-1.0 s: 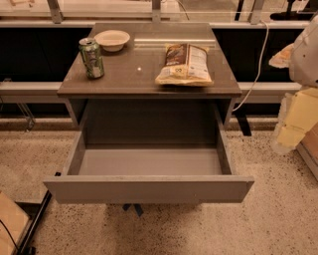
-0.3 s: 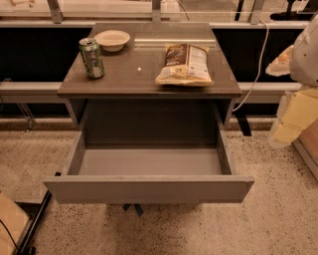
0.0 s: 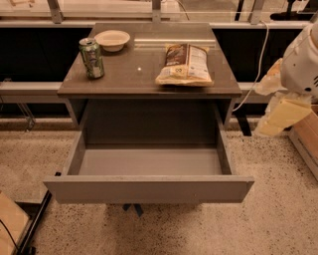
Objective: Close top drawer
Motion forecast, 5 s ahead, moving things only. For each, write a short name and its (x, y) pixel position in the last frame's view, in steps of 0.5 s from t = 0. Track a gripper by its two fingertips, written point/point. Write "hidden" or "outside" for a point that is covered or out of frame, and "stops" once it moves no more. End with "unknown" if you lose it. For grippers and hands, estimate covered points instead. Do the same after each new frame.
grey top drawer: (150, 151) (150, 151) (150, 151) (150, 151) (150, 151) (150, 151) (150, 150) (150, 147) (150, 146) (150, 144) (150, 136)
robot gripper with yellow fingers: (255, 90)/(258, 132) (250, 109)/(252, 123) (245, 122)/(247, 127) (226, 143)/(227, 149) (203, 166)/(203, 172) (203, 165)/(203, 171) (199, 174)/(199, 180) (193, 188)/(194, 193) (191, 193)/(192, 198) (189, 186)/(190, 191) (186, 178)/(187, 183)

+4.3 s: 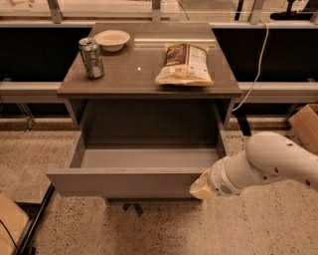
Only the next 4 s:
grey top drawer: (150, 146) (150, 139) (150, 131) (150, 124) (150, 118) (150, 114) (150, 111) stops
robot gripper with yellow fingers: (190, 189)/(191, 194) (187, 181)/(188, 186) (185, 173)/(185, 177) (183, 165)/(184, 170) (185, 160)/(186, 164) (185, 153)/(185, 157) (184, 147)/(185, 150) (185, 141)/(184, 149) (185, 137)/(181, 159)

